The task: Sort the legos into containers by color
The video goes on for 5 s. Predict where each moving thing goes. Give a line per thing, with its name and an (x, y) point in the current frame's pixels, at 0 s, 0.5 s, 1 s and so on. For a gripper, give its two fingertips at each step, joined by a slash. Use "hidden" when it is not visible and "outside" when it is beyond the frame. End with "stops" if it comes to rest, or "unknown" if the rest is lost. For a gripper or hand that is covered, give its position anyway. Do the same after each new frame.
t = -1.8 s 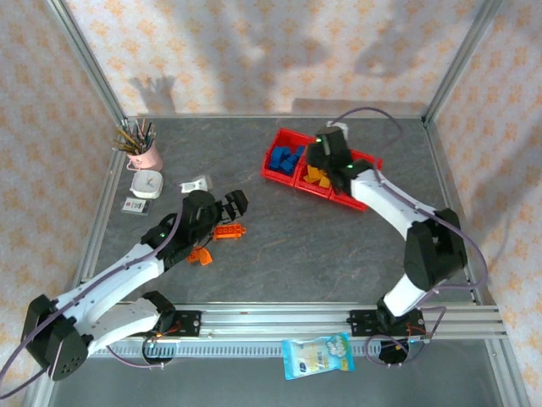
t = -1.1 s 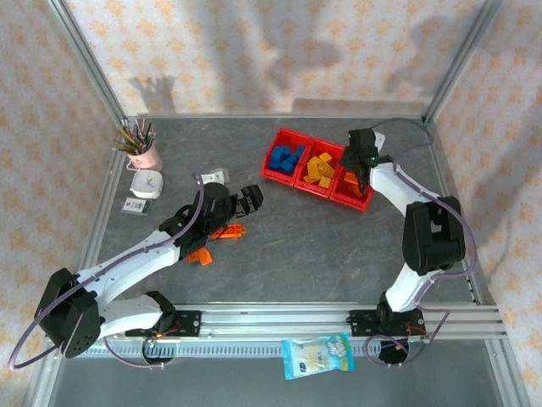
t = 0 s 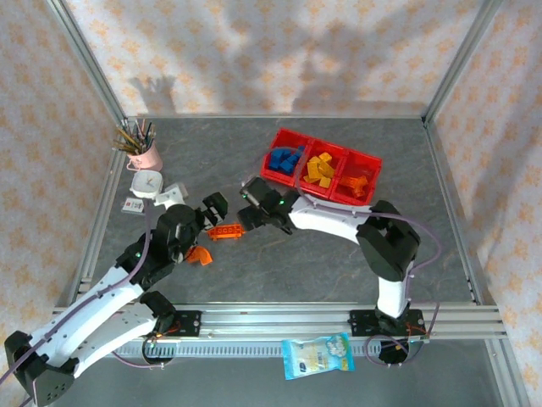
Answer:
long orange lego chassis: (227, 231) (227, 231) (228, 229) (231, 223) (248, 211) (328, 191) (351, 186) (355, 184) stops
robot's left gripper: (192, 210)/(215, 194) (179, 218)/(200, 199) (177, 220)/(199, 201) (177, 220)/(199, 201) (179, 219)/(201, 200) (208, 209)/(232, 194) (217, 200)/(241, 188) (193, 204)/(216, 188) (154, 211)/(176, 188) (140, 221)/(159, 196) (137, 222)/(155, 197)
robot's right gripper: (246, 220)/(269, 207) (227, 240)/(246, 220) (223, 239)/(239, 218) (225, 225)/(235, 214) (238, 219)/(244, 214) (320, 173)/(328, 174) (348, 167)/(365, 173) (279, 180)/(300, 179) (211, 235)/(232, 224) (181, 257)/(199, 244) (183, 255)/(194, 246)

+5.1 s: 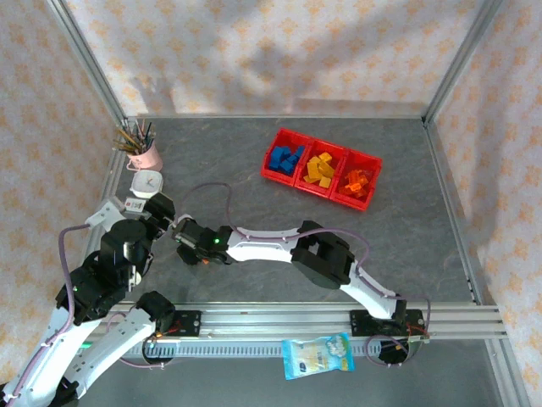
small orange lego brick: hidden (207, 254) (283, 199) (313, 189) (335, 186) (358, 184) stops
curved orange lego piece: (202, 255) (203, 255) (203, 255) (203, 255) (203, 255) (203, 255) (203, 255) (203, 255) (209, 243) (286, 185) hidden
robot's left gripper: (137, 222)/(155, 197) (141, 220)/(160, 195) (178, 207)/(200, 186) (217, 196)/(239, 181) (205, 195)/(227, 180) (168, 213)/(189, 193) (154, 223)/(176, 201) (153, 224)/(175, 202) (156, 222)/(178, 201) (186, 205)/(210, 187) (218, 192)/(242, 178)
robot's right gripper: (185, 253)/(193, 247) (200, 248)/(207, 244) (273, 200)/(281, 199) (359, 164)/(368, 168) (318, 162)/(337, 164) (239, 233)/(254, 220) (208, 265)/(221, 244) (208, 262)/(218, 247) (215, 254)/(219, 248) (284, 195)/(291, 193) (363, 174)/(370, 176)

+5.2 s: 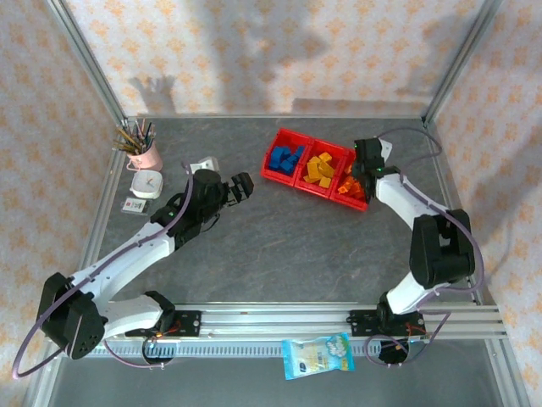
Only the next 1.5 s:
robot's left gripper: (219, 190)/(244, 176) (181, 182)/(206, 165) (149, 197)/(178, 184) (153, 196)/(181, 186)
robot's right gripper: (361, 169)/(371, 173) (396, 166)/(423, 184) (381, 189)/(408, 201) (364, 187)/(392, 192)

